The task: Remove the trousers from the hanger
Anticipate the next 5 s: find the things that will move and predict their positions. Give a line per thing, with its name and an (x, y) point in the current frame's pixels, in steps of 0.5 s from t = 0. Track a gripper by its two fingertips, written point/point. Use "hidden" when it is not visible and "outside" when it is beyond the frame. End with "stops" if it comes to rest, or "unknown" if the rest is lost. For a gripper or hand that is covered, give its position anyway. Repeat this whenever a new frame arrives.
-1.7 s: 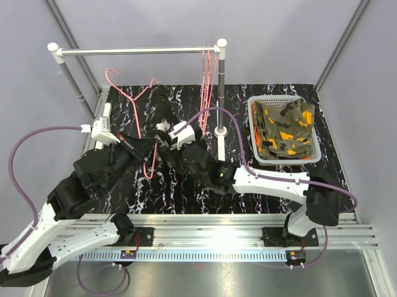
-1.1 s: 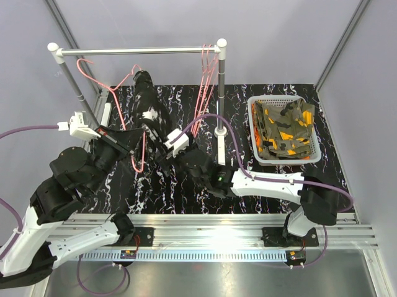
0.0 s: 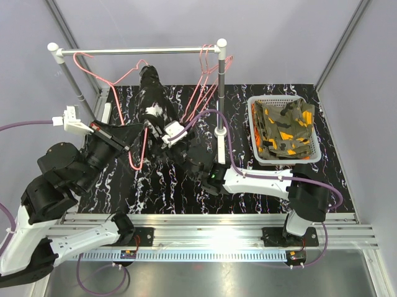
black and white patterned trousers: (155, 113) (155, 112) (158, 111) (161, 111) (164, 119) (165, 108) (184, 81) (262, 80) (314, 107) (308, 123) (293, 120)
pink wire hanger: (124, 105) (125, 103) (126, 102) (127, 102) (135, 118) (142, 137) (142, 145) (138, 146) (140, 143) (148, 141) (150, 141)
pink wire hanger: (207, 87) (207, 87) (208, 89) (209, 90) (211, 87) (212, 86) (214, 90) (211, 91) (208, 91) (206, 90) (206, 87)
robot's left gripper: (142, 124)/(142, 124) (145, 120)/(145, 120) (141, 124)/(141, 124) (145, 123)/(145, 123) (152, 134)/(152, 134) (158, 163)/(158, 163) (157, 172)/(157, 172) (149, 171)/(149, 171) (152, 168)/(152, 168) stops
robot's right gripper: (153, 137)/(174, 122) (141, 135)/(162, 117) (158, 121)/(176, 106) (157, 113)/(172, 95) (162, 107)/(164, 105) (164, 79)/(166, 77) (184, 49)/(186, 47) (302, 27)/(305, 26) (328, 93)/(330, 93) (320, 102)/(322, 102) (283, 94)/(284, 93)

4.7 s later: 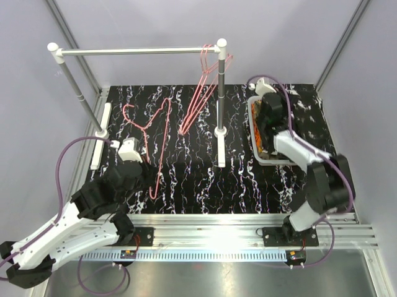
black and white patterned trousers: (297, 121) (290, 119) (286, 121) (283, 127) stops
pink wire hanger: (151, 141) (149, 141) (137, 136) (115, 120) (119, 114) (144, 108) (178, 92) (193, 87) (199, 90) (203, 91) (207, 88)
pink wire hanger: (201, 89) (202, 86) (202, 87) (202, 87) (203, 88) (201, 89) (201, 89) (202, 89) (206, 90) (206, 91) (210, 88)
robot's left gripper: (157, 169)/(157, 169) (153, 170)/(153, 170) (147, 168)/(147, 168) (127, 151)/(127, 151) (127, 146)/(127, 146) (144, 137)/(144, 137) (177, 115)/(177, 115) (190, 111)/(190, 111) (171, 114)/(194, 117) (108, 146)/(132, 137) (92, 164)/(117, 154)
robot's right gripper: (298, 97)/(299, 96) (274, 96)/(283, 92) (270, 89)/(293, 89) (271, 116)/(289, 123) (286, 101)/(306, 110) (283, 109)/(305, 116) (279, 134)/(298, 135) (275, 143)/(294, 142) (278, 147)/(298, 146) (290, 163)/(316, 163) (298, 171)/(325, 171)

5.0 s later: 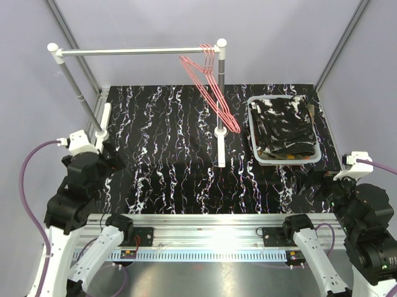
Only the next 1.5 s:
robot's left gripper: (92, 163)/(117, 153) (89, 173)/(115, 166) (90, 174)/(116, 169) (96, 170)/(121, 165)

